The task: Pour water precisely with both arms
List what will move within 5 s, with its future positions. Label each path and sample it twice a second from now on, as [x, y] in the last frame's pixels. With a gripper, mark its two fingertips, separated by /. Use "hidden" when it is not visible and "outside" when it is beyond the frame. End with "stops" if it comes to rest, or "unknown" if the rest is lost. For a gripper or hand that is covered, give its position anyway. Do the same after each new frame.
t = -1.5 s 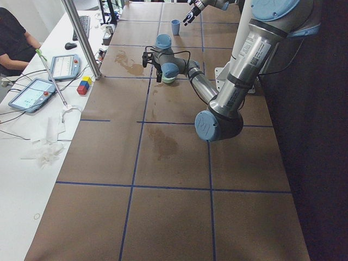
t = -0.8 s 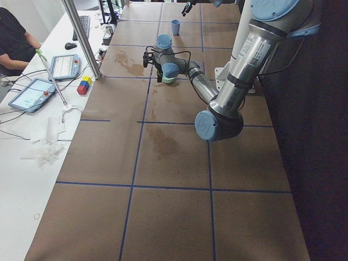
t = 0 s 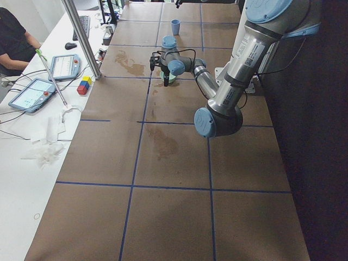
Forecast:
light green bowl: [168, 77] [168, 77] [168, 77] [168, 77] [168, 77] [168, 77] [168, 76] [167, 75] [165, 76] [162, 79] [159, 81]
robot's left gripper: [166, 86]/[166, 75] [170, 83]/[168, 74] [172, 84]/[170, 75] [173, 85]/[171, 76] [173, 85]/[171, 79] [173, 85]/[171, 80] [172, 84]/[171, 81] [171, 82]/[171, 82] [166, 80]/[166, 80] [164, 84]/[164, 84] [161, 90]/[161, 90]
robot's right gripper: [177, 8]/[176, 5] [173, 4]/[171, 1] [173, 1]/outside outside stops

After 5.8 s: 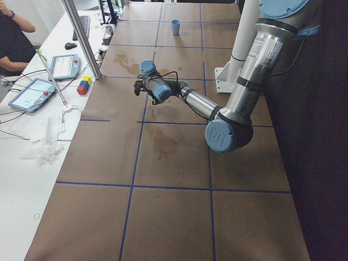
light green bowl: hidden hidden hidden hidden [165, 139] [165, 143] [166, 147] [166, 150] stops
robot's left gripper: [158, 103]/[158, 103] [157, 116]/[158, 116] [158, 128]/[158, 128] [161, 139]/[161, 138] [164, 146]/[164, 146] [165, 150]/[165, 150] [165, 153]/[166, 153] [165, 156]/[166, 156] [166, 158]/[166, 157] [161, 163]/[164, 152] [146, 158]/[149, 142]

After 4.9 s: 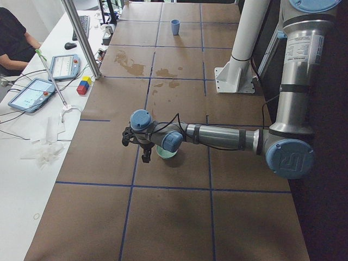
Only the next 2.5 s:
robot's left gripper: [150, 160]/[153, 144] [136, 159]/[140, 141] [138, 175]/[143, 156] [153, 190]/[156, 170] [158, 194]/[161, 174] [160, 195]/[163, 174]
robot's right gripper: outside outside [172, 0]/outside [176, 2]/outside [178, 2]/outside [179, 5]/[178, 1]

